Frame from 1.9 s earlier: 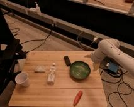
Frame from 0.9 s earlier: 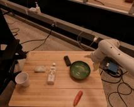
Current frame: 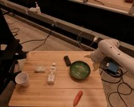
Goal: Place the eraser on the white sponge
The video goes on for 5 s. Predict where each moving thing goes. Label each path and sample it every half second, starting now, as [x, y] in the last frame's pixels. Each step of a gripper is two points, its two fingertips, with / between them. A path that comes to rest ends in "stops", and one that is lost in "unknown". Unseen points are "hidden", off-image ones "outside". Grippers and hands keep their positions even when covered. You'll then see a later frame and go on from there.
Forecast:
robot's right gripper: [93, 71]/[85, 58] [90, 67]/[80, 57] [81, 63]/[69, 58] [82, 63]/[70, 58] [82, 60]/[70, 56] [77, 56]/[64, 53] [72, 56]/[61, 53] [72, 56]/[61, 53] [72, 59]/[61, 56] [72, 62]/[62, 59] [68, 63]/[64, 61]

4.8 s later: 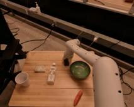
black eraser: [66, 61] [66, 60] [58, 58] [50, 57] [42, 55] [39, 59] [36, 64] [38, 66] [40, 67] stops
robot's right gripper: [69, 63]/[63, 61] [67, 61]/[66, 61] [62, 55]/[62, 55] [50, 53]/[49, 52] [43, 55]/[42, 55] [40, 58]/[40, 57] [36, 64]/[35, 64] [38, 67]/[37, 66] [42, 68]/[38, 67] [46, 67]/[35, 63] [46, 67]/[35, 63]

